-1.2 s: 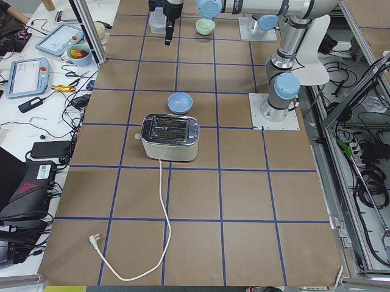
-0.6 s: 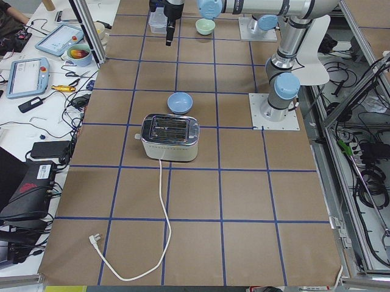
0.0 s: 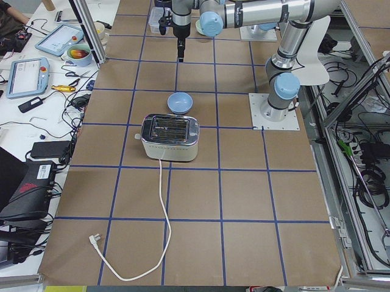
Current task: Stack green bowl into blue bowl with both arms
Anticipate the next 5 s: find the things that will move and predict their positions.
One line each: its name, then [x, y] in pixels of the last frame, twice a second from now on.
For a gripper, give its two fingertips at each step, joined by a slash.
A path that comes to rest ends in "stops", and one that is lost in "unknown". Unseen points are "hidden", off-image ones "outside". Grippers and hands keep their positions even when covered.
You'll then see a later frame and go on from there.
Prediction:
blue bowl: [180, 103] [180, 103] [180, 103] [179, 103] [180, 87] [183, 63] [185, 57] stops
green bowl: [205, 26] [205, 26] [205, 26] [205, 26] [205, 26] [205, 26] [205, 26] [205, 26] [204, 26] [200, 26] [192, 28]
left gripper: [181, 62]/[181, 59] [184, 86]/[184, 82] [182, 94]/[182, 91] [180, 98]/[180, 96] [181, 80]/[181, 78] [183, 57]/[183, 55] [182, 49]/[182, 47] [180, 46]/[181, 44] [178, 44]/[178, 42] [173, 45]/[173, 42] [173, 45]/[174, 43]
right gripper: outside outside outside outside outside [196, 12]/[196, 9] [199, 15]/[199, 13] [202, 20]/[202, 17] [203, 23]/[203, 20] [201, 21]/[201, 20] [193, 24]/[193, 22]

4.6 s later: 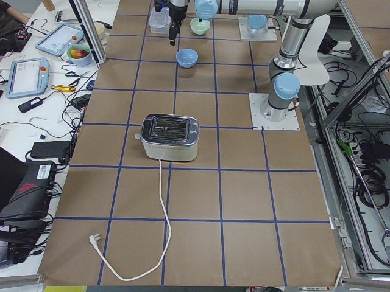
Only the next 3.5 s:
green bowl: [200, 26] [191, 28] [186, 36] [187, 50] [187, 53] stops
right gripper: [200, 21]/[200, 19] [192, 25]/[192, 22] [186, 32]/[186, 30] [187, 44]/[187, 42] [185, 45]/[185, 43] [181, 39]/[181, 36] [177, 27]/[177, 25] [175, 19]/[175, 17]

